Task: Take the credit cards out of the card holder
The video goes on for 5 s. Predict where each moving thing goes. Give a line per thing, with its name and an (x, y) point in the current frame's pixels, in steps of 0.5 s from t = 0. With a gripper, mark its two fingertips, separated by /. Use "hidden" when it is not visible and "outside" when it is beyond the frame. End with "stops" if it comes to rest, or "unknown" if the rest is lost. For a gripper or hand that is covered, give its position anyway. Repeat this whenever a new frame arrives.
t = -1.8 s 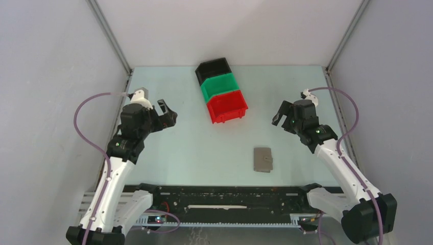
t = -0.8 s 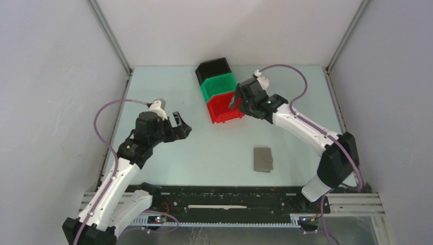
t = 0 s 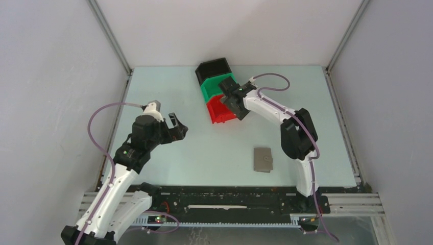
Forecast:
black, green and red joined bins: (221, 91) (217, 97) (214, 104) (210, 110) (210, 110) (210, 110) (210, 110) (210, 110) (210, 106) stops
robot's left gripper: (169, 132)/(186, 128) (169, 132)/(186, 128) (170, 132)/(186, 128) (170, 132)/(187, 128) (183, 135)/(200, 133) (214, 136)/(229, 135) (233, 115)/(247, 113) (243, 102)/(257, 101) (243, 92)/(257, 90) (223, 86)/(239, 85) (205, 123)/(221, 123)
robot's right gripper: (227, 104)/(239, 115) (229, 112)/(238, 119) (245, 116)/(251, 118) (250, 100)/(259, 101) (256, 111)/(271, 113) (274, 146)/(288, 152) (272, 152)/(285, 159) (265, 152)/(278, 159) (265, 153)/(277, 161) (260, 159)/(272, 163) (258, 153)/(269, 156)

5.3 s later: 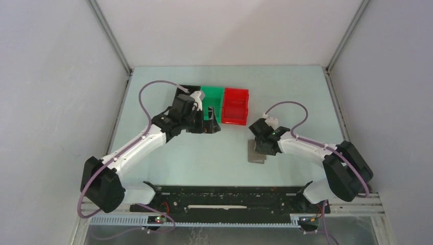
robot's left gripper: (203, 129)/(219, 129) (206, 132)/(222, 132) (207, 133)/(223, 133) (208, 133)/(224, 133) (213, 139)/(229, 141) (216, 140)/(232, 141) (211, 127)/(228, 128) stops
robot's right gripper: (259, 150)/(268, 151) (259, 147)/(266, 148) (257, 144)/(265, 144) (262, 142)/(262, 142) (270, 144)/(270, 144) (276, 154)/(282, 157) (262, 145)/(267, 148) (250, 141)/(256, 144) (262, 142)/(268, 146) (261, 146)/(266, 149) (260, 144)/(260, 144)

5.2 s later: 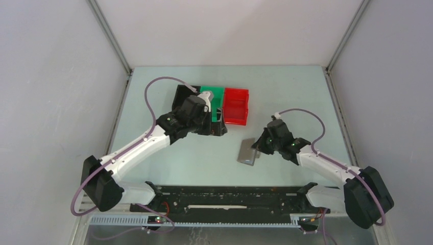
taupe card holder: (248, 152) (232, 154) (226, 154) (228, 153) (229, 152) (229, 152) (227, 154) (223, 156) (220, 160) (224, 157) (226, 155)
robot's left gripper: (208, 129)/(226, 130) (182, 126)/(199, 123) (182, 129)/(199, 127) (199, 130)/(214, 128) (226, 133)/(240, 132) (240, 139)/(254, 139) (227, 147)/(242, 148) (214, 153)/(229, 155) (211, 164)/(225, 165) (208, 165)/(222, 165) (212, 158)/(226, 158)
robot's right gripper: (252, 147)/(252, 147) (222, 148)/(222, 148) (207, 155)/(214, 155) (226, 141)/(234, 143) (257, 142)/(264, 146) (262, 146)/(269, 150) (250, 149)/(258, 152) (228, 152)/(236, 154) (231, 147)/(238, 148) (240, 145)/(240, 145) (240, 144)/(240, 144)

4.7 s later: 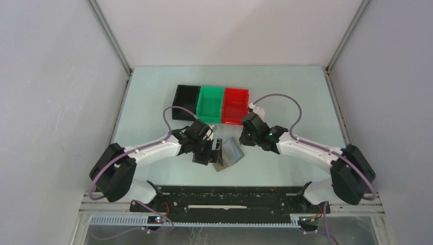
taupe card holder: (227, 154) (226, 156) (234, 156) (239, 156) stops
robot's left gripper: (208, 164)/(223, 164) (212, 156)/(226, 157) (214, 155)/(226, 155) (220, 156)/(229, 155) (227, 151)/(236, 150) (230, 151)/(240, 149) (235, 152)/(244, 151) (245, 155)/(254, 153) (250, 157)/(259, 155) stops
robot's right gripper: (241, 139)/(241, 139) (239, 146)/(239, 146) (251, 149)/(251, 149) (260, 160)/(260, 160) (264, 160)/(269, 162) (266, 159)/(271, 162) (265, 160)/(271, 163) (266, 157)/(271, 160) (268, 149)/(271, 152) (261, 150)/(261, 150) (255, 155)/(255, 155)

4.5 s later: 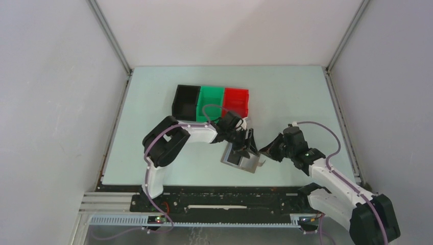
robot's left gripper: (251, 157)/(259, 155) (251, 154)/(259, 152) (245, 147)/(253, 144) (232, 143)/(240, 140) (227, 145)/(236, 142) (229, 148)/(235, 146) (230, 152)/(236, 149) (230, 153)/(236, 150) (234, 155)/(236, 154) stops
robot's right gripper: (261, 150)/(261, 150) (254, 155)/(254, 155) (256, 156)/(256, 156) (243, 150)/(243, 150) (240, 154)/(240, 154) (245, 158)/(245, 158) stops

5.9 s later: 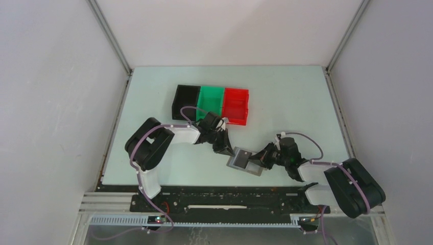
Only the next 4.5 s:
robot's right gripper: (248, 158)/(248, 158) (251, 161)/(252, 162) (256, 162)/(256, 163) (259, 161)/(260, 162) (252, 158)/(253, 159) (249, 156)/(251, 157) (249, 158)/(250, 159) (249, 158)/(250, 159) (249, 159)/(249, 159) (254, 159)/(254, 159)

